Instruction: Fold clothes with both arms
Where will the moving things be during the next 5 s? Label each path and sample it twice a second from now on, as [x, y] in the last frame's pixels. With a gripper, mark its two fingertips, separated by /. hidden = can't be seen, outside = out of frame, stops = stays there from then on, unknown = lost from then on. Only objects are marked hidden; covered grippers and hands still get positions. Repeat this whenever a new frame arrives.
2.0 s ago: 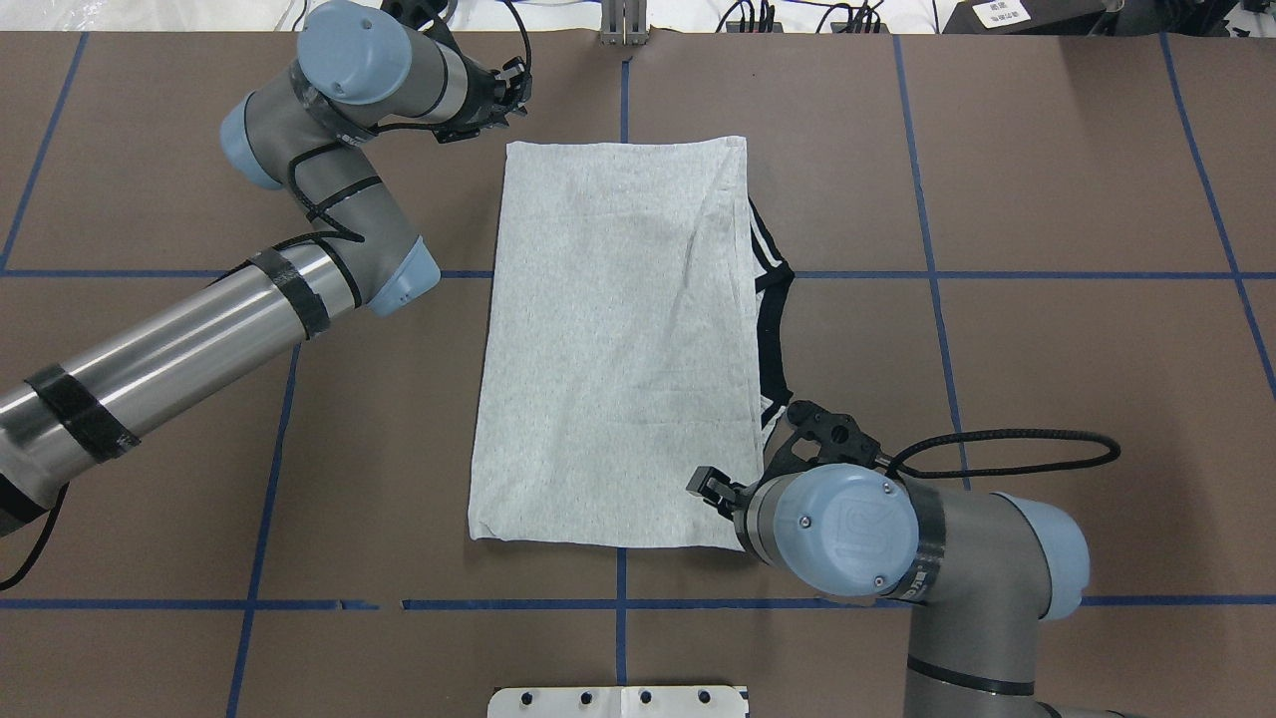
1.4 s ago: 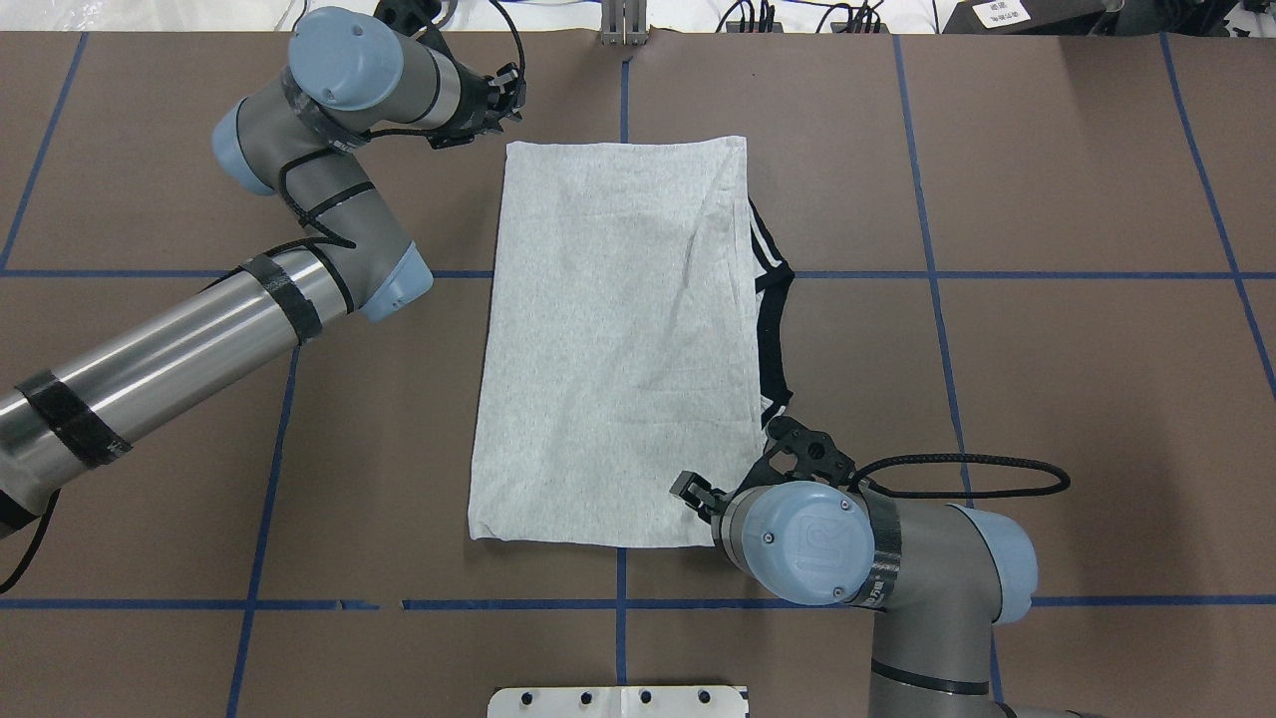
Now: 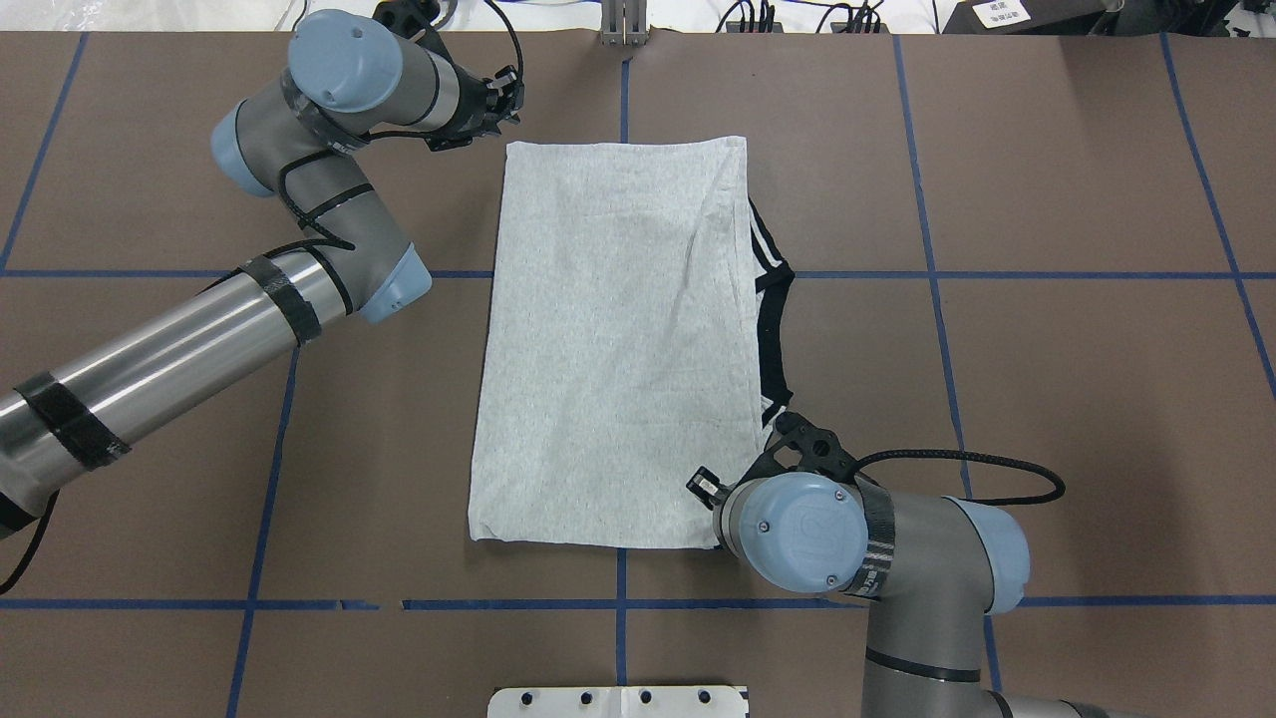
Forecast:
robot's left gripper: [500, 129]/[517, 117] [498, 126]/[516, 115] [496, 128]/[513, 115] [495, 135]/[512, 122] [495, 136]/[512, 123] [496, 137]/[512, 123] [495, 137]/[511, 124] [494, 138]/[511, 124] [493, 139]/[509, 125] [480, 177]/[496, 162] [497, 329]/[520, 308]
robot's right gripper: [722, 508]/[734, 518] [706, 485]/[709, 487] [709, 483]/[712, 486] [695, 470]/[737, 507] [692, 469]/[747, 517] [694, 471]/[750, 519] [702, 478]/[740, 511] [718, 491]/[721, 494] [705, 473]/[708, 476] stops

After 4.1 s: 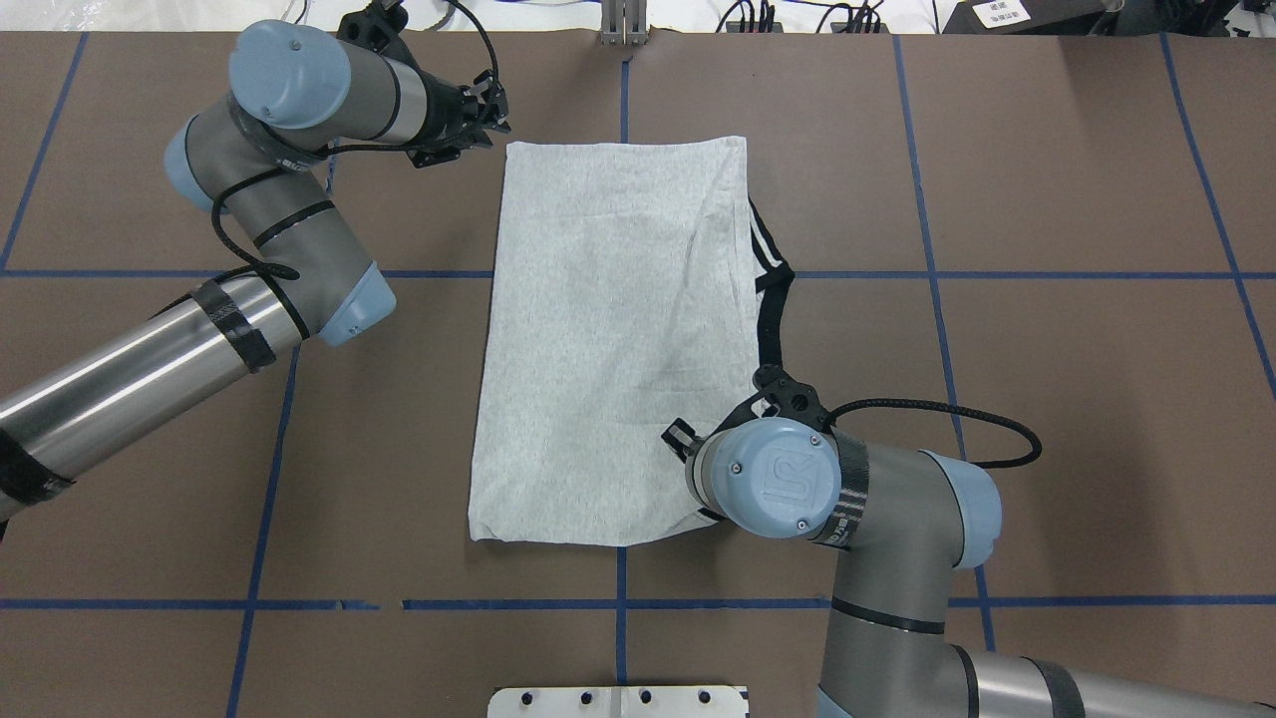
gray shirt with black stripes: [622, 345] [622, 345] [622, 345] [622, 345] [622, 345] [623, 346] [628, 362] [637, 392] [640, 364] [636, 325] [632, 310]
robot's left gripper: [491, 141]/[507, 127] [482, 198]/[499, 182] [492, 369]/[517, 348] [482, 480]/[516, 452] [465, 511]/[510, 475] [465, 529]/[506, 498] [499, 542]/[502, 540] [525, 579]/[527, 577] [531, 462]/[533, 460] [493, 288]/[495, 286] [498, 240]/[500, 238]
robot's right gripper: [701, 469]/[705, 472] [701, 466]/[704, 470] [707, 472]/[710, 475] [711, 474]/[714, 477] [712, 478]/[716, 481] [711, 481]/[715, 485] [718, 493]/[721, 496] [754, 541]/[758, 545] [756, 450]/[760, 454] [741, 298]/[744, 301] [728, 230]/[732, 233]

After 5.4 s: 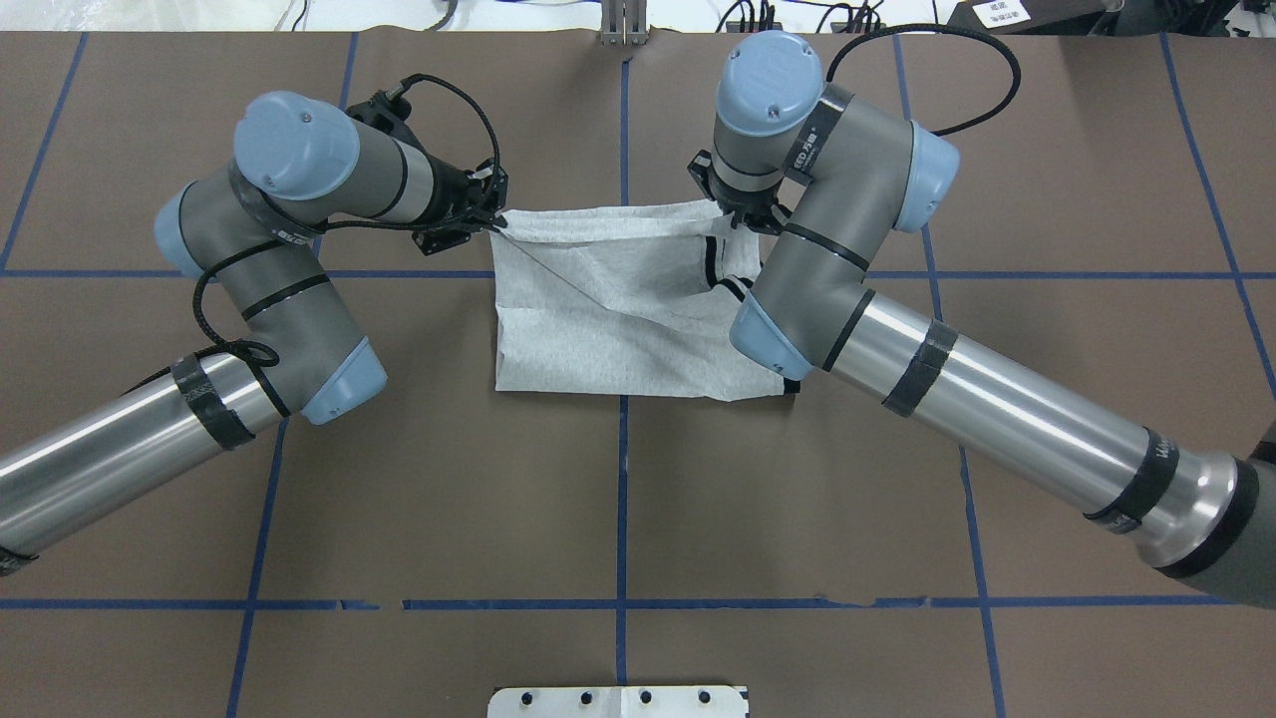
robot's left gripper: [501, 223]/[503, 222] [485, 206]/[500, 194] [462, 182]/[494, 154] [451, 146]/[482, 117] [438, 119]/[470, 87] [420, 128]/[451, 95] [409, 137]/[442, 103] [388, 151]/[424, 123] [291, 154]/[333, 148] [100, 131]/[144, 145] outside
robot's right gripper: [731, 218]/[736, 222] [729, 182]/[763, 203] [729, 150]/[792, 182] [667, 202]/[727, 237] [666, 268]/[674, 273] [700, 200]/[700, 200] [734, 137]/[734, 137] [772, 141]/[772, 141] [957, 135]/[958, 135] [1130, 176]/[1198, 181] outside

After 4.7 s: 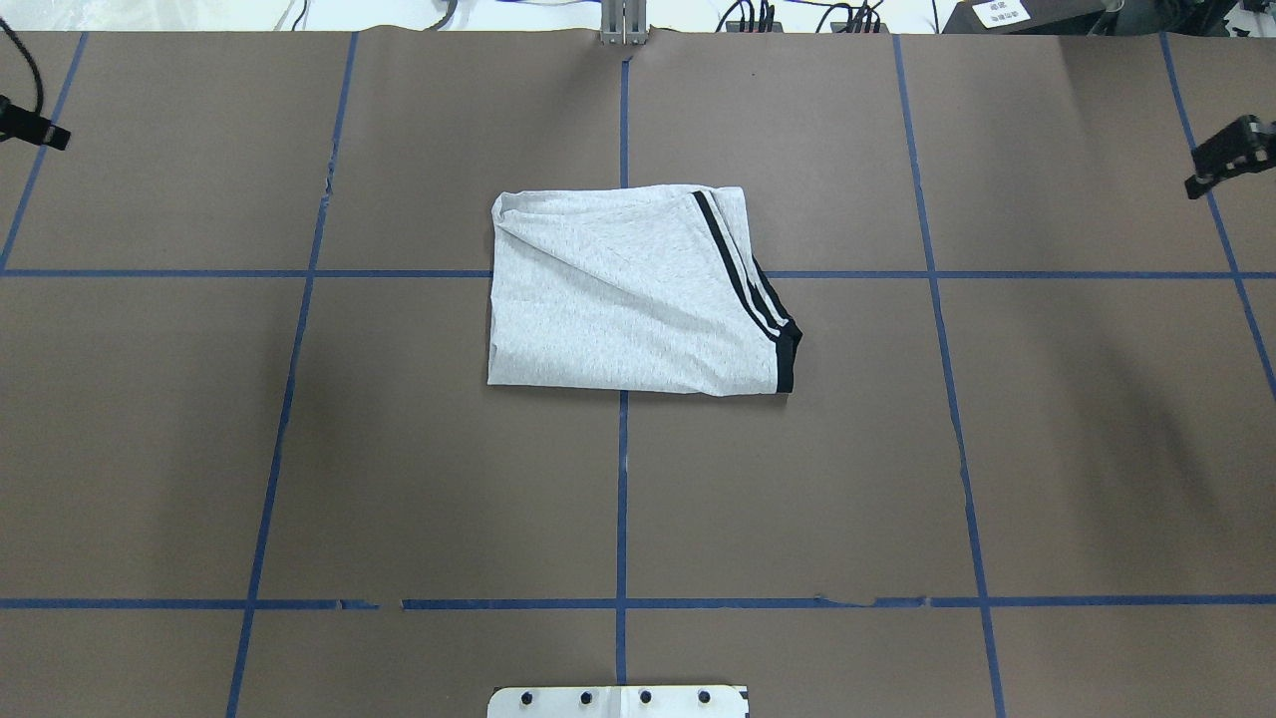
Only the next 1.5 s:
robot's left gripper: [20, 125]/[64, 144] outside outside outside
robot's right gripper: [1194, 195]/[1274, 194] outside outside outside

